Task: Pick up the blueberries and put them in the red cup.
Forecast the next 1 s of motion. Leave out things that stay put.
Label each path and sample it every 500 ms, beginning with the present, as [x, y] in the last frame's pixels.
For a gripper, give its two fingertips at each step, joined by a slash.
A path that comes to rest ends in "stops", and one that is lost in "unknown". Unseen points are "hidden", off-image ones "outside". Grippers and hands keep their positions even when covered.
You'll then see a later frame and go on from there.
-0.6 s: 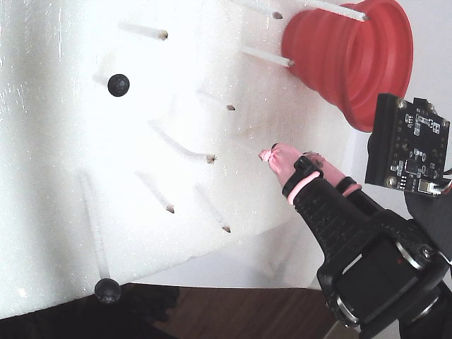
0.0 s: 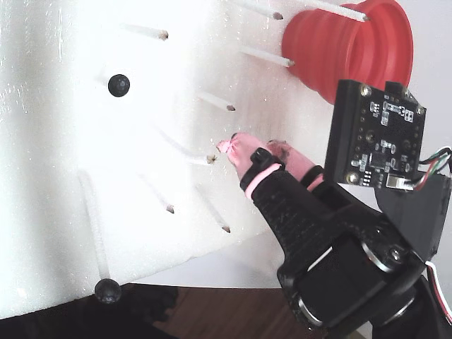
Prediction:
pink-tipped black gripper: [229, 141]/[270, 143] [174, 132]/[218, 133] [127, 128]/[174, 127]

